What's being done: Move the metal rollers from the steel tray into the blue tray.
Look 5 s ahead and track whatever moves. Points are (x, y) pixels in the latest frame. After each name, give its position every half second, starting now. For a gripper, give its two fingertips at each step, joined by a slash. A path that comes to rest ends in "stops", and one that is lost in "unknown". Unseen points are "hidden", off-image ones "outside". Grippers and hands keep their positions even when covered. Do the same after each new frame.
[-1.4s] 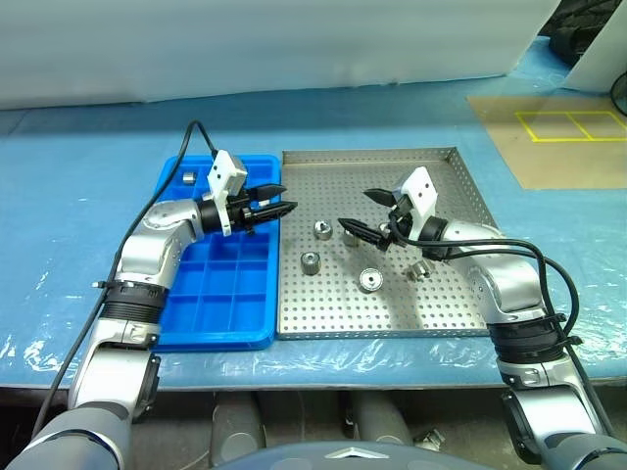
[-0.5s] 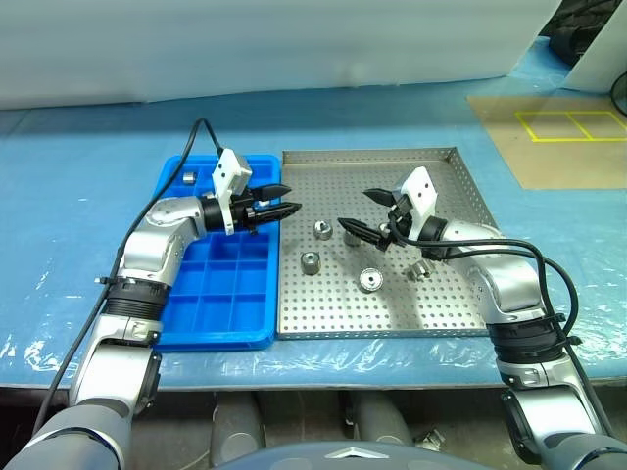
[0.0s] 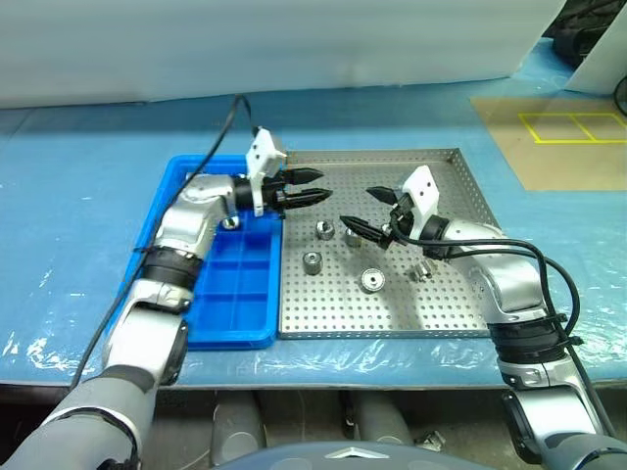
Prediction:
metal roller: (354, 237) (346, 236) (338, 235) (329, 234) (328, 235) (326, 224) (295, 197) (212, 220) (155, 252) (163, 259) (177, 265)
metal roller: (387, 232) (379, 231) (371, 229) (362, 227) (361, 227) (361, 227) (362, 227) hidden hidden hidden hidden
metal roller: (372, 281) (365, 280) (358, 278) (350, 276) (349, 276) (349, 276) (354, 277) (372, 283) (388, 289) stops
metal roller: (324, 230) hidden hidden hidden hidden hidden (305, 230) (326, 231) (345, 233) stops
metal roller: (312, 263) (305, 264) (298, 266) (290, 266) (289, 266) (289, 266) (295, 265) (313, 265) (330, 264) stops
metal roller: (421, 271) (414, 268) (406, 264) (398, 259) (397, 259) (397, 259) (399, 259) hidden hidden hidden hidden
blue compartment tray: (211, 247) (200, 251) (190, 256) (179, 260) (178, 260) (179, 260) (185, 259) (208, 249) (227, 241) stops
left gripper: (324, 174)/(333, 192) (331, 194)/(338, 209) (337, 213)/(342, 225) (339, 228)/(342, 243) (335, 229)/(337, 247) (337, 218)/(337, 236) (309, 190)/(308, 212) (224, 210)/(229, 231) (168, 240)/(176, 259) (171, 246)/(184, 264) (178, 236)/(196, 263)
right gripper: (365, 190)/(339, 217) (392, 199)/(361, 224) (419, 207)/(383, 230) (439, 214)/(400, 235) (440, 213)/(400, 232) (434, 205)/(394, 226) (394, 185)/(361, 209) (305, 177)/(284, 212) (244, 178)/(233, 219) (250, 183)/(238, 223) (259, 182)/(245, 221)

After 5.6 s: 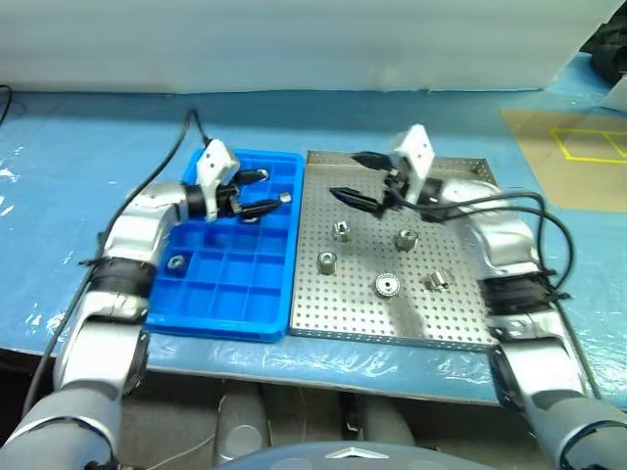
metal roller: (177, 264) (145, 285) (112, 315) (98, 330) (97, 333) (95, 336) hidden (175, 272) (188, 257) (187, 256) (182, 259)
metal roller: (406, 240) (375, 231) (345, 228) (332, 226) (331, 225) (335, 213) (300, 196) (234, 201) (204, 226) (209, 230) (223, 222)
metal roller: (387, 285) (361, 278) (336, 274) (326, 273) (325, 272) (323, 272) (331, 273) (379, 287) (399, 292) (396, 291) (392, 289)
metal roller: (341, 231) (312, 229) hidden hidden (271, 236) (268, 235) (278, 233) (331, 234) (356, 233) (355, 233) (348, 232)
metal roller: (326, 262) (301, 263) (277, 268) (267, 270) (266, 271) (264, 272) (271, 271) (318, 268) (339, 266) (338, 265) (332, 264)
metal roller: (438, 280) (409, 265) (382, 254) (371, 250) (369, 250) (367, 249) (376, 252) (428, 278) hidden hidden hidden
blue compartment tray: (226, 241) (195, 252) (159, 273) (146, 283) (144, 285) (141, 286) (151, 279) (212, 252) (237, 239) (237, 237) (231, 238)
left gripper: (267, 175)/(283, 203) (354, 187)/(365, 217) (356, 205)/(373, 227) (343, 217)/(353, 234) (340, 216)/(345, 231) (345, 205)/(352, 223) (313, 189)/(317, 209) (247, 191)/(250, 212) (214, 215)/(224, 235) (219, 220)/(228, 238) (232, 213)/(240, 231)
right gripper: (351, 157)/(328, 190) (429, 188)/(392, 214) (467, 203)/(423, 224) (475, 206)/(429, 225) (475, 206)/(428, 224) (463, 198)/(419, 217) (414, 163)/(380, 191) (316, 153)/(299, 191) (254, 165)/(247, 207) (252, 172)/(244, 212) (271, 175)/(261, 212)

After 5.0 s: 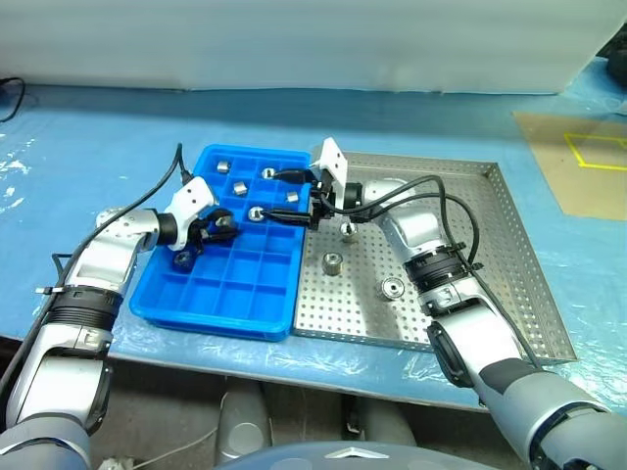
metal roller: (182, 259) (180, 261) (164, 275) (129, 303) (97, 330) (97, 330) (98, 331) (96, 333) (99, 333) (113, 319) (128, 304)
metal roller: (223, 222) (219, 232) (202, 246) (168, 267) (135, 287) (136, 287) (136, 288) (134, 289) (136, 289) (151, 279) (166, 268)
metal roller: (392, 289) (390, 287) (377, 284) (351, 278) (324, 273) (323, 273) (322, 272) (318, 269) (315, 251) (288, 219) (243, 202)
metal roller: (348, 232) (346, 231) (342, 231) hidden hidden hidden hidden hidden hidden (284, 233) (298, 231)
metal roller: (332, 264) (330, 264) (317, 265) (290, 268) (265, 271) (265, 271) (265, 271) (264, 270) (266, 270) (278, 268) (290, 266)
metal roller: hidden (439, 283) (425, 276) (396, 262) (368, 250) (368, 249) (368, 248) (366, 246) (369, 249) (382, 253) (395, 258)
blue compartment tray: (231, 238) (230, 239) (212, 248) (178, 266) (144, 284) (144, 284) (145, 285) (143, 286) (146, 285) (160, 275) (177, 264)
left gripper: (232, 213)/(240, 231) (263, 185)/(274, 208) (302, 187)/(312, 212) (345, 225)/(344, 253) (374, 257)/(366, 288) (364, 259)/(358, 286) (355, 261)/(350, 284) (346, 263)/(343, 283) (352, 245)/(350, 265) (326, 209)/(328, 229) (282, 186)/(287, 206)
right gripper: (271, 175)/(261, 212) (290, 164)/(275, 200) (336, 170)/(313, 199) (398, 193)/(364, 216) (449, 213)/(405, 231) (440, 217)/(398, 235) (432, 220)/(391, 239) (423, 224)/(384, 242) (415, 221)/(377, 240) (392, 203)/(358, 224) (362, 185)/(334, 210)

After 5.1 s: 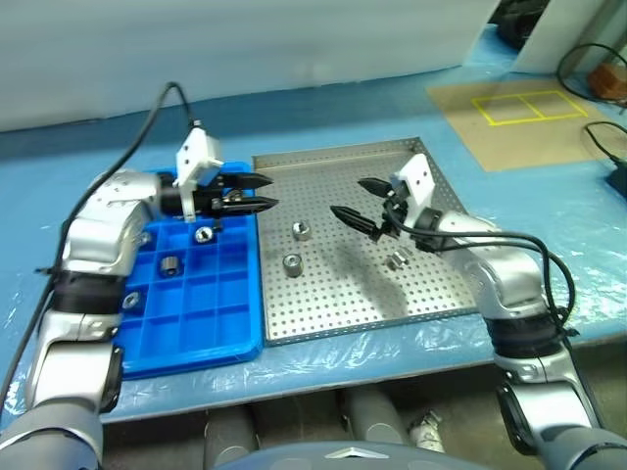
metal roller: (131, 301) (152, 285) (164, 275) (175, 266) (174, 267) (173, 267) hidden (152, 280) stops
metal roller: (169, 265) (190, 252) (202, 246) (214, 240) (213, 241) (206, 244) (186, 252) (191, 250) stops
metal roller: (234, 199) (212, 230) (206, 263) (199, 296) (197, 298) (191, 303) (174, 314) (178, 312) stops
metal roller: (301, 230) (321, 230) (331, 231) (341, 231) (340, 231) (334, 230) (316, 229) (320, 229) (320, 229) (322, 228) (319, 225)
metal roller: (292, 265) (310, 264) (318, 264) (327, 263) (326, 263) (321, 262) (305, 262) (308, 262) stops
metal roller: (398, 259) hidden hidden hidden hidden (430, 275) (413, 265) (416, 267) hidden hidden hidden
blue compartment tray: (180, 261) (201, 252) (213, 247) (224, 242) (223, 242) (217, 245) (197, 252) (202, 250) stops
left gripper: (273, 181)/(279, 202) (246, 207)/(257, 228) (235, 235)/(248, 257) (223, 263)/(240, 286) (243, 227)/(260, 253) (274, 192)/(287, 219) (293, 200)/(299, 230) (272, 214)/(275, 245) (268, 215)/(274, 244) (268, 215)/(274, 245) (262, 213)/(269, 243)
right gripper: (357, 181)/(329, 207) (333, 182)/(310, 210) (320, 185)/(300, 215) (307, 188)/(290, 219) (324, 179)/(304, 208) (350, 173)/(325, 200) (376, 193)/(347, 216) (347, 212)/(322, 234) (331, 211)/(307, 232) (325, 214)/(303, 233) (318, 216)/(303, 229)

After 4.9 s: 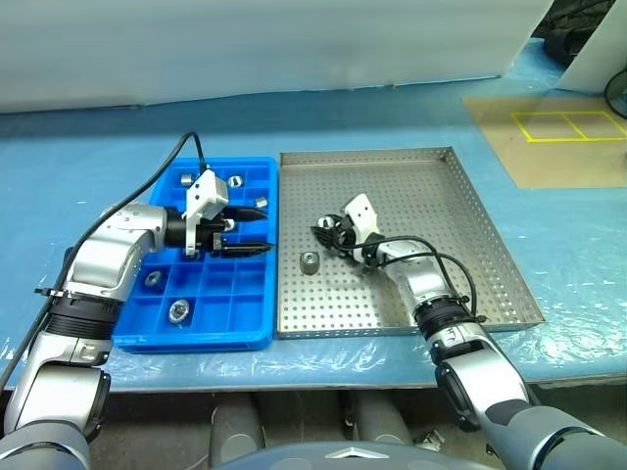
metal roller: (154, 279) (161, 275) (168, 270) (172, 267) (163, 273) (162, 274) (164, 273) (162, 274) (167, 271) (163, 269) (157, 266)
metal roller: (191, 250) (199, 246) (206, 243) (211, 241) (201, 246) (200, 246) (202, 245) (201, 247) (206, 244) (203, 243) (198, 242)
metal roller: (178, 311) (185, 308) (191, 304) (197, 301) (189, 306) (189, 306) (191, 306) (189, 306) (193, 305) (188, 303) (180, 302)
metal roller: (326, 224) (289, 226) (259, 232) (266, 250) (257, 252) (257, 253) (259, 253) (257, 253) (261, 252) (258, 252) (252, 252)
metal roller: (310, 262) (316, 263) (322, 264) (325, 263) (317, 263) (318, 262) (326, 259) (317, 223) (249, 240) (234, 260) (222, 258)
blue compartment tray: (203, 250) (210, 247) (218, 244) (222, 242) (213, 246) (212, 247) (214, 246) (212, 247) (217, 245) (214, 245) (209, 244)
left gripper: (268, 215)/(274, 246) (236, 206)/(247, 233) (212, 197)/(226, 223) (224, 196)/(238, 222) (245, 198)/(254, 226) (247, 203)/(257, 228) (244, 207)/(252, 233) (239, 206)/(248, 231) (197, 195)/(212, 220) (194, 206)/(210, 232) (197, 206)/(213, 231)
right gripper: (326, 215)/(311, 228) (286, 216)/(274, 233) (256, 222)/(244, 241) (275, 203)/(262, 230) (323, 232)/(310, 257) (325, 249)/(312, 273) (329, 251)/(320, 270) (322, 216)/(312, 236) (253, 232)/(246, 254) (238, 250)/(232, 273) (226, 248)/(221, 272)

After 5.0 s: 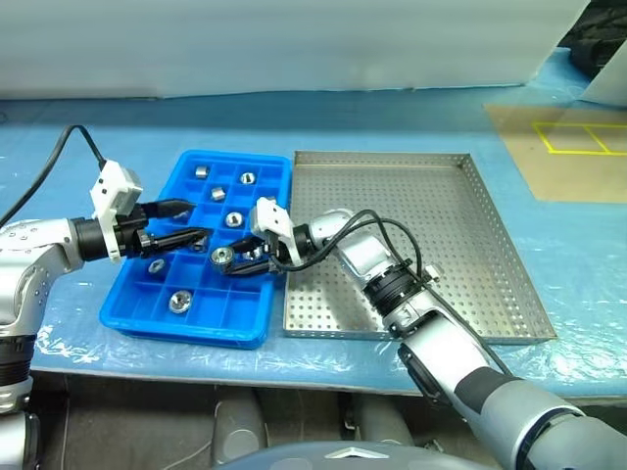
metal roller: (157, 266) (160, 264) (164, 263) (165, 262) hidden hidden hidden (141, 280) (147, 276) (168, 261) (177, 256)
metal roller: (198, 242) (201, 241) (205, 240) (206, 240) hidden (182, 253) (182, 252) (181, 252) (187, 249) (209, 238) (218, 234)
metal roller: (180, 302) (183, 300) (186, 298) (188, 298) (176, 306) (169, 313) (168, 314) (168, 314) (172, 311) (190, 297) (197, 291)
metal roller: (252, 252) (256, 252) (258, 251) (259, 252) (247, 255) (241, 257) (240, 258) (239, 258) (244, 258) (256, 253) hidden
metal roller: (222, 258) (199, 258) (209, 265) (227, 270) (216, 276) (209, 280) (210, 281) (210, 281) (216, 278) (232, 270) (239, 266)
metal roller: (430, 274) (434, 276) hidden hidden (423, 267) (420, 267) (409, 248) (388, 220) (296, 238) (255, 276) (247, 293)
blue compartment tray: (209, 244) (213, 243) (216, 242) (217, 242) (202, 247) (194, 252) (193, 253) (192, 253) (199, 250) (220, 241) (229, 238)
left gripper: (197, 206)/(213, 231) (203, 201)/(219, 226) (213, 198)/(228, 224) (224, 195)/(237, 221) (282, 220)/(289, 248) (304, 228)/(307, 256) (296, 223)/(299, 252) (280, 216)/(284, 245) (239, 212)/(243, 242) (203, 234)/(214, 263) (198, 240)/(213, 269)
right gripper: (226, 248)/(221, 272) (202, 245)/(201, 272) (224, 219)/(222, 251) (255, 185)/(254, 220) (369, 228)/(358, 258) (409, 245)/(391, 270) (404, 235)/(386, 256) (381, 211)/(366, 229) (284, 229)/(280, 253) (237, 270)/(243, 298) (227, 288)/(236, 317)

